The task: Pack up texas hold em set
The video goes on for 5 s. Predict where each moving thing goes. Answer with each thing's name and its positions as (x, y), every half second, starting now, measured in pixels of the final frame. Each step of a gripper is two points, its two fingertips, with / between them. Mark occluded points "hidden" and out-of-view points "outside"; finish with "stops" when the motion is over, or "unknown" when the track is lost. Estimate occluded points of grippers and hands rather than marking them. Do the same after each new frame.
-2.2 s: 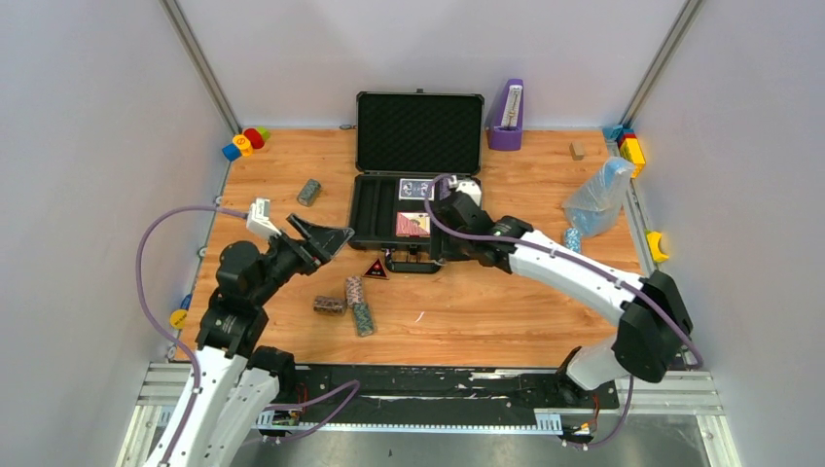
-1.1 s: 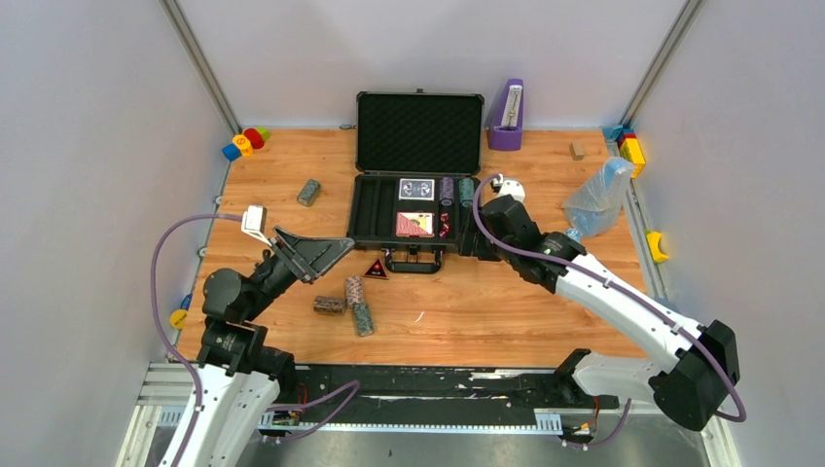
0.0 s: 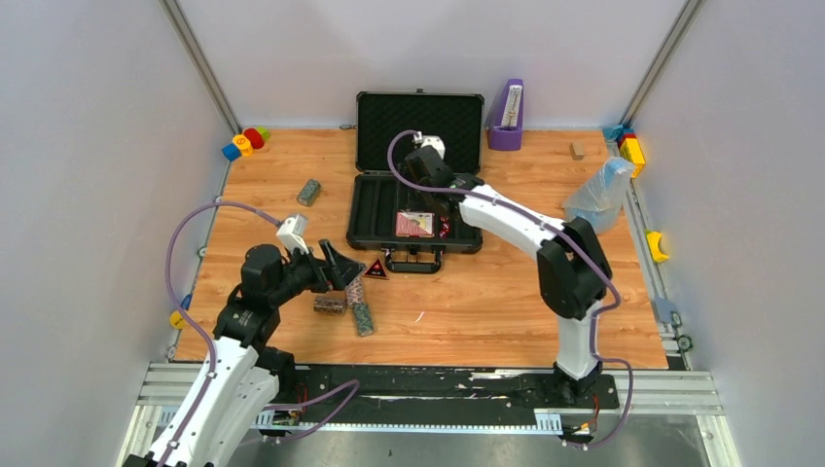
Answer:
pink chip stack: (355, 290) (355, 290) (355, 290) (358, 289) (373, 266) (374, 266) hidden hidden hidden hidden (364, 194)
robot's left gripper: (340, 265)/(364, 265) (338, 284)/(369, 280) (333, 291)/(360, 288) (356, 285)/(363, 285) (355, 244)/(356, 244) (349, 232)/(381, 232) (356, 267)/(389, 272) (363, 271)/(390, 274) (357, 268)/(372, 269) (343, 219)/(358, 219) (357, 197)/(371, 197)
robot's right gripper: (401, 199)/(422, 198) (397, 200)/(433, 198) (419, 230)/(455, 228) (443, 244)/(478, 241) (460, 243)/(497, 242) (467, 247)/(504, 246) (466, 249)/(502, 247) (469, 258)/(504, 257) (470, 264)/(504, 262) stops

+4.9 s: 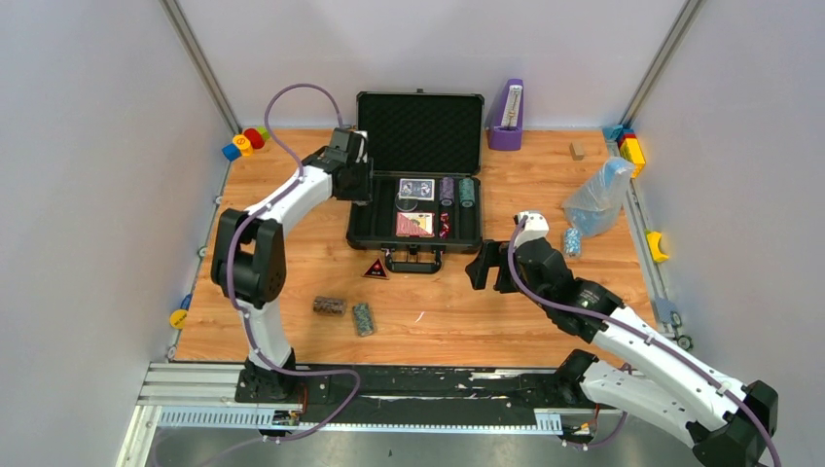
green chip stack: (363, 319) (363, 319) (363, 319) (363, 319) (363, 319) (363, 319) (363, 319) (363, 319) (368, 317) (378, 310) (383, 302)
robot's left gripper: (356, 197)/(370, 197) (351, 189)/(380, 190) (360, 202)/(360, 202) (368, 209)/(368, 209) (361, 206)/(367, 206) (341, 244)/(375, 242) (353, 311)/(391, 306) (355, 330)/(380, 325) (365, 319)/(376, 317) (367, 317)/(388, 316) (375, 302)/(391, 303)

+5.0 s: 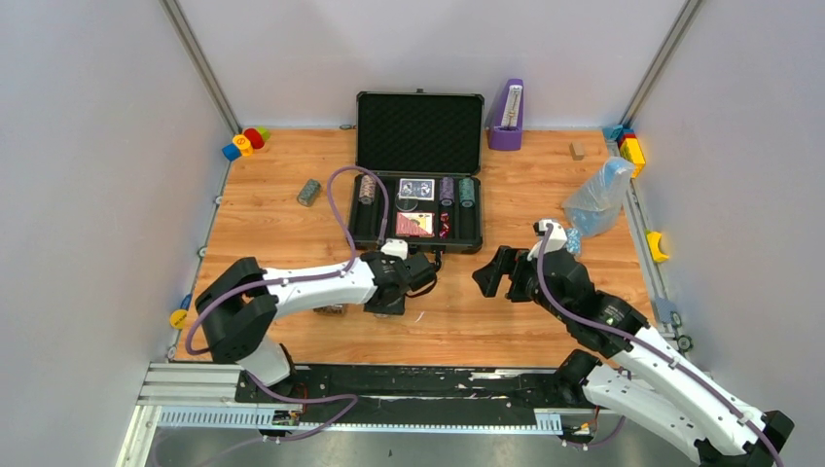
green chip stack: (383, 302) hidden (382, 203) (380, 194) (382, 194) stops
robot's left gripper: (375, 305)/(391, 306) (361, 249)/(377, 250) (375, 205)/(390, 207) (375, 196)/(389, 198) (369, 184)/(401, 187) (346, 215)/(377, 217) (375, 229)/(378, 229) (385, 204)/(386, 204) (374, 207)/(380, 207) (306, 253)/(338, 234) (299, 300)/(317, 266)

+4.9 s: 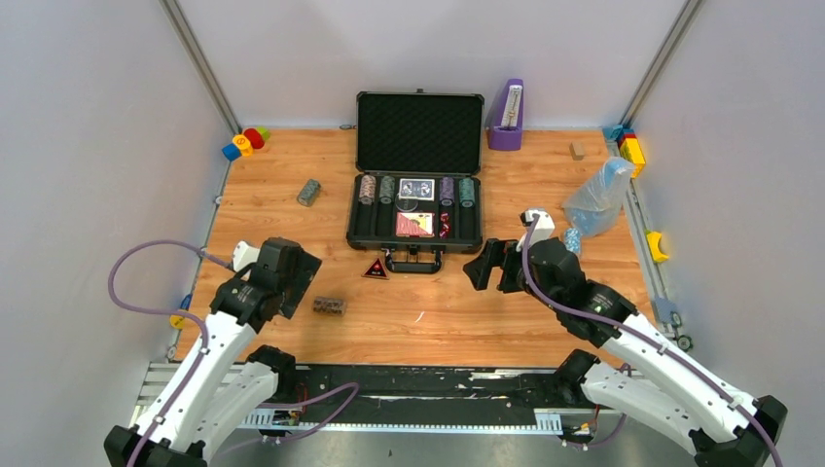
brown chip stack: (330, 306) (330, 306) (334, 296) (349, 241) (360, 217) (363, 216) hidden hidden (365, 212) stops
robot's left gripper: (298, 296)/(316, 263) (316, 317)/(331, 284) (330, 297)/(335, 290) (344, 246)/(358, 242) (358, 206)/(372, 208) (349, 193)/(382, 199) (366, 241)/(366, 241) (365, 228)/(365, 228) (356, 220)/(356, 220) (294, 195)/(329, 199) (293, 180)/(323, 185)

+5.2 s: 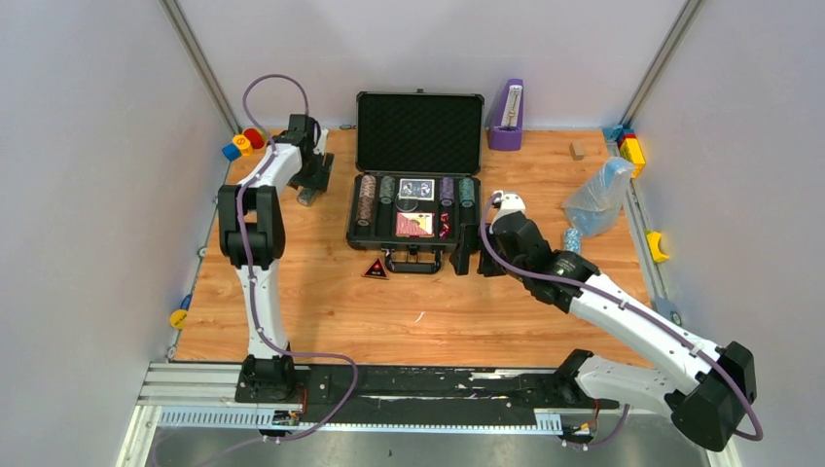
grey-green chip stack: (309, 192) (316, 203) (348, 204) (388, 208) stops
robot's left gripper: (298, 188)/(321, 192) (317, 203)/(329, 203) (347, 202)/(358, 199) (386, 204)/(397, 202) (376, 208)/(398, 203) (386, 207)/(388, 207) (389, 232)/(389, 232) (384, 221)/(384, 221) (377, 221)/(381, 222) (335, 239)/(369, 243) (353, 261)/(385, 271)

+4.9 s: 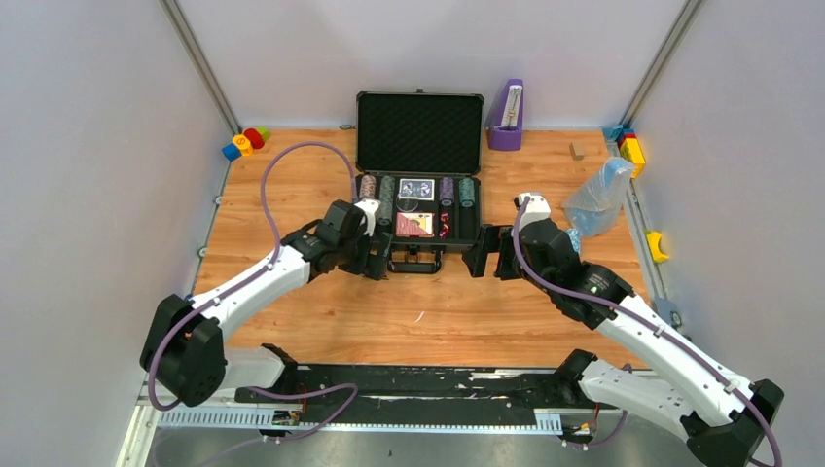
black and red triangular button: (375, 270) (375, 270) (375, 270) (375, 270) (374, 271) hidden hidden hidden (419, 214) stops
robot's left gripper: (352, 260)/(384, 270) (360, 263)/(389, 272) (370, 263)/(395, 272) (368, 268)/(391, 277) (365, 271)/(387, 280) (387, 220)/(410, 229) (408, 204)/(430, 213) (391, 209)/(422, 223) (336, 233)/(370, 239) (301, 238)/(336, 233) (280, 233)/(316, 224)
robot's right gripper: (465, 255)/(502, 253) (465, 256)/(502, 253) (466, 257)/(503, 255) (467, 260)/(504, 258) (468, 260)/(505, 258) (469, 259)/(507, 257) (475, 254)/(514, 253) (480, 236)/(518, 242) (492, 204)/(524, 220) (501, 155)/(524, 175) (492, 150)/(493, 150)

